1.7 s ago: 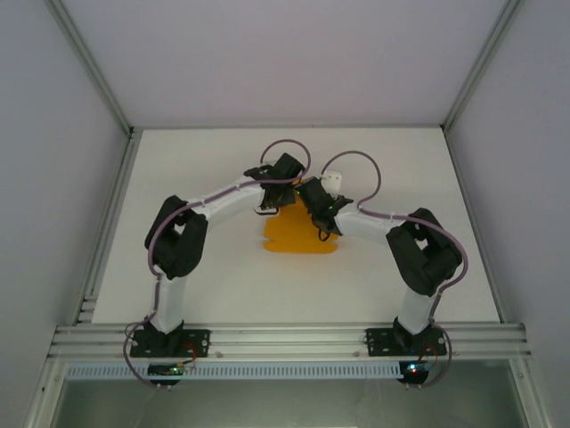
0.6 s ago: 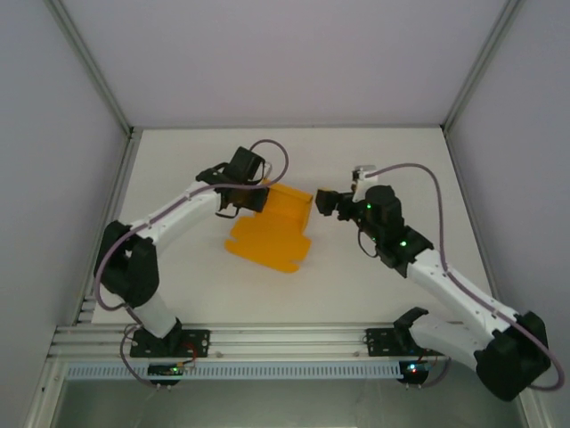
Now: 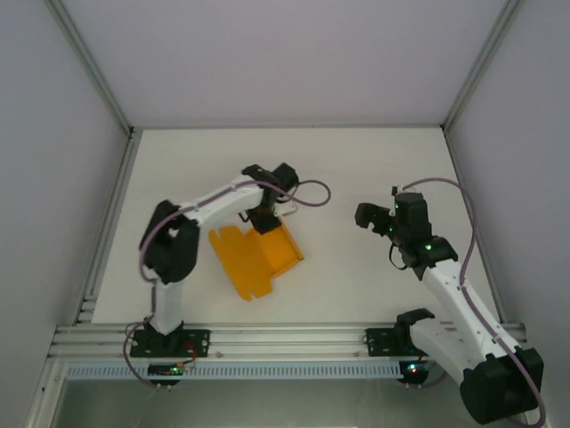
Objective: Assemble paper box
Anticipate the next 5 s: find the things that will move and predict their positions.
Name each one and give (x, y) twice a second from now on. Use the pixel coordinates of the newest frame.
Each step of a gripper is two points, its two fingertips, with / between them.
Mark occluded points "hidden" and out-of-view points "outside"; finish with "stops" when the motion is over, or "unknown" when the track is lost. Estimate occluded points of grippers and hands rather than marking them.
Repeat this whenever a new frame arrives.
orange paper box: (257, 257) (274, 256) (277, 253) (277, 252) (283, 243) (290, 232) (297, 221) stops
robot's left gripper: (262, 223)/(263, 224) (274, 225)/(276, 235) (287, 197)/(295, 227) (204, 162)/(236, 165) (180, 210)/(210, 202) (183, 212)/(213, 203) (195, 208)/(223, 200) (223, 193)/(248, 201) (263, 178)/(275, 201) (273, 196)/(277, 206) (274, 201)/(275, 201)
robot's right gripper: (363, 206)/(393, 213) (367, 208)/(396, 217) (360, 206)/(389, 211) (290, 230)/(304, 207) (275, 236)/(275, 226) (291, 226)/(292, 224) (317, 239)/(322, 238) (310, 222)/(342, 219) (316, 193)/(337, 174) (324, 203)/(331, 194) (327, 201)/(329, 197)

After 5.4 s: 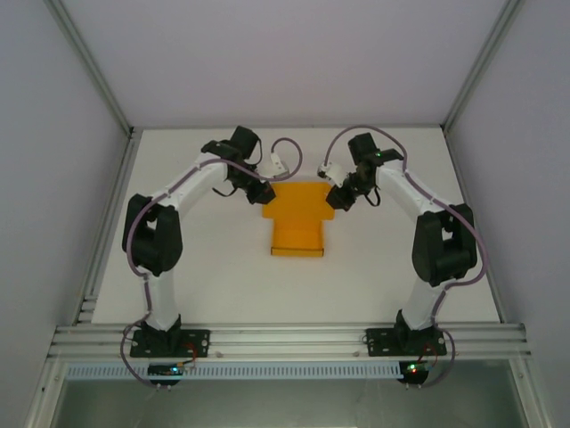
orange paper box: (298, 218) (299, 188) (299, 185) (298, 186) (297, 191) (296, 196) (294, 199) (293, 199) (291, 200) stops
robot's left gripper: (275, 196)/(275, 196) (277, 167)/(277, 167) (276, 163)/(277, 163) (278, 171)/(278, 171) (276, 189)/(278, 188) (265, 202)/(276, 200) (240, 164)/(272, 160) (260, 177)/(283, 170) (266, 190)/(282, 185) (269, 195)/(281, 191) (268, 196)/(274, 192)
robot's right gripper: (326, 200)/(327, 199) (324, 171)/(324, 171) (317, 169)/(318, 169) (318, 175)/(318, 175) (319, 186)/(319, 186) (316, 189)/(317, 189) (316, 190)/(316, 190) (316, 189)/(316, 189) (313, 204)/(318, 203) (306, 222)/(335, 214) (316, 204)/(344, 203)

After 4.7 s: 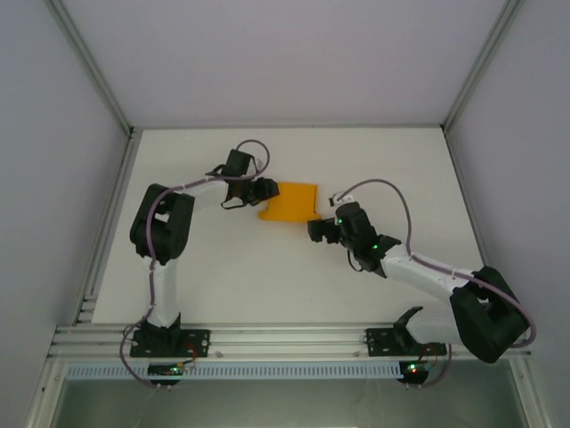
orange paper box: (291, 202) (286, 202) (290, 200) (293, 198) (302, 202) (314, 208) (312, 198) (312, 196) (307, 202) (288, 231) (281, 240)
robot's left gripper: (270, 195)/(278, 191) (265, 197)/(270, 193) (264, 198)/(268, 194) (260, 197)/(273, 189) (282, 184)/(298, 214) (289, 192)/(295, 226) (293, 187)/(300, 215) (295, 187)/(299, 202) (289, 191)/(293, 206) (270, 226)/(273, 239) (268, 233)/(271, 244)
robot's right gripper: (312, 219)/(342, 213) (306, 191)/(332, 194) (288, 190)/(302, 198) (292, 188)/(298, 194) (321, 188)/(326, 197) (324, 197)/(328, 209) (319, 188)/(321, 201) (319, 185)/(322, 200) (325, 177)/(332, 207) (364, 169)/(391, 174) (345, 193)/(371, 176)

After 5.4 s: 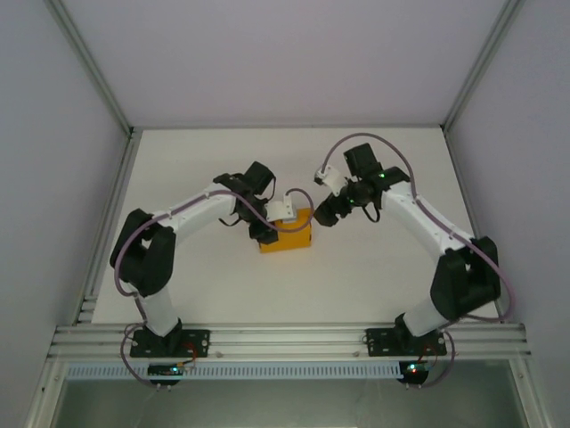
robot's left gripper: (275, 224)/(277, 236) (276, 223)/(278, 234) (276, 221)/(278, 233) (275, 219)/(279, 230) (274, 216)/(279, 230) (272, 203)/(284, 230) (240, 211)/(257, 227) (248, 218)/(253, 223) (252, 215)/(255, 217) (251, 219)/(256, 219) (250, 221)/(254, 219)
robot's right gripper: (316, 212)/(330, 194) (312, 209)/(314, 205) (309, 207)/(309, 207) (306, 204)/(306, 204) (306, 207)/(306, 207) (305, 211)/(305, 211) (306, 213)/(306, 213) (303, 215)/(303, 215) (303, 215)/(303, 215) (304, 220)/(304, 220) (301, 221)/(301, 221)

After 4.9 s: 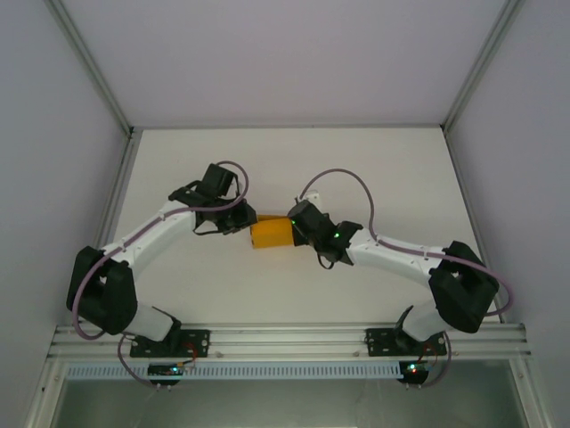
robot's right gripper: (301, 221)/(301, 221) (300, 222)/(300, 222) (298, 222)/(298, 222) (298, 222)/(298, 222) (295, 218)/(310, 213) (298, 199)/(312, 194) (302, 209)/(302, 209) (300, 213)/(300, 213) (300, 219)/(300, 219) (302, 227)/(302, 227) (304, 226)/(304, 226)

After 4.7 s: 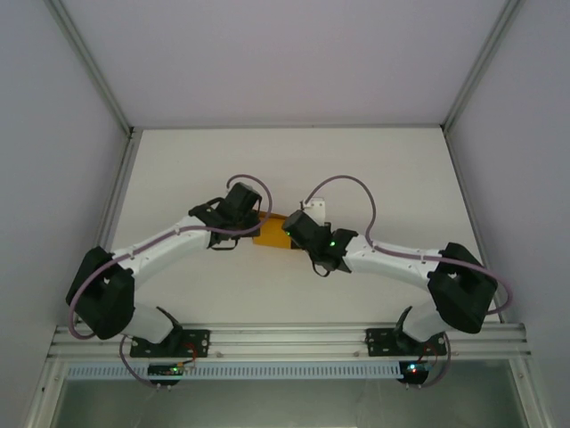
robot's right gripper: (303, 227)/(303, 227) (303, 226)/(303, 226) (303, 226)/(304, 226) (303, 226)/(303, 226) (303, 226)/(303, 226) (303, 226)/(303, 226) (302, 226)/(303, 226) (301, 225)/(301, 225) (301, 225)/(301, 225) (297, 226)/(315, 223) (300, 206)/(324, 201)

